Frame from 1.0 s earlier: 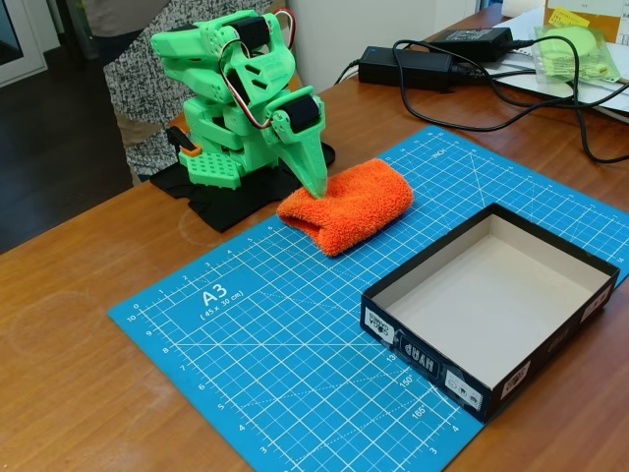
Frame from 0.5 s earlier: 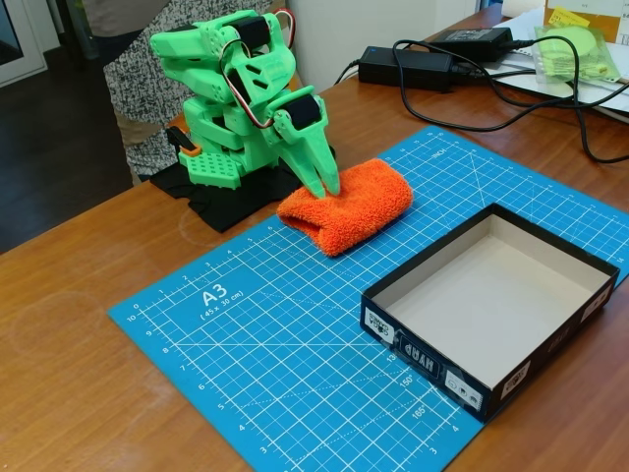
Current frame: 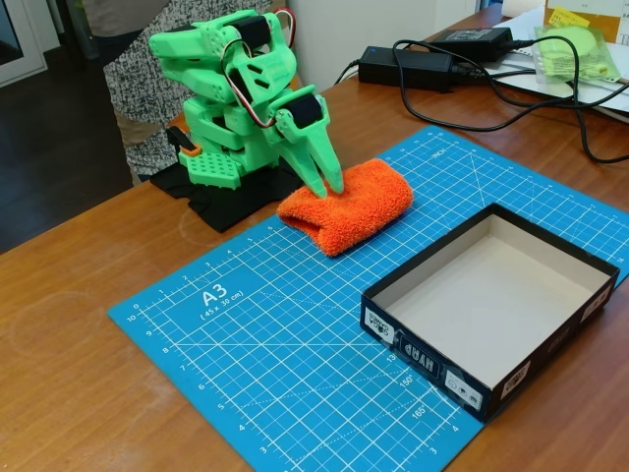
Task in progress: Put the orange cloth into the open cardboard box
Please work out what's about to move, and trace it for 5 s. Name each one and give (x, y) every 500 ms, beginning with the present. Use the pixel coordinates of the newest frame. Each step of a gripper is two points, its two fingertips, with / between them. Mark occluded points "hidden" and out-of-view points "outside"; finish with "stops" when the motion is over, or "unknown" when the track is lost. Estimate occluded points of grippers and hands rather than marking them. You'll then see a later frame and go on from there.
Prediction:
orange cloth: (346, 206) (346, 206) (345, 198) (344, 190) (387, 212) (440, 240) (491, 243) (498, 278) (500, 296) stops
gripper: (327, 199)/(337, 196) (325, 191)/(351, 181) (317, 231)/(351, 241) (317, 220)/(319, 220) (363, 146)/(365, 146) (422, 241)/(424, 242) (457, 253)/(460, 253) (470, 290)/(472, 291) (471, 285)/(511, 300) (489, 198)/(525, 197) (451, 29)/(451, 29)

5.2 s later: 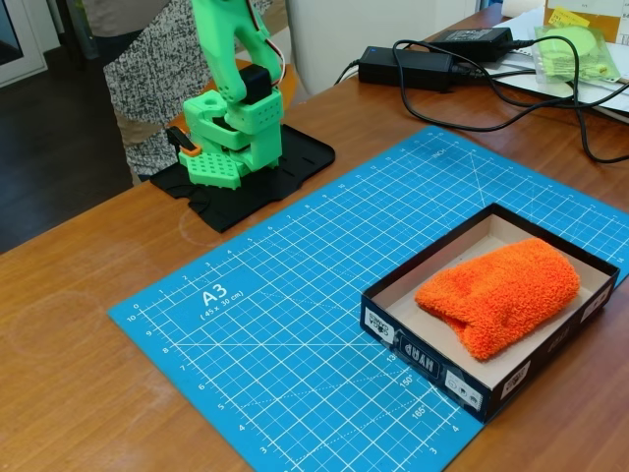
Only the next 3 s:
gripper: outside outside outside outside (321, 106)/(321, 106) (329, 197)/(329, 197) (325, 200)/(325, 200)

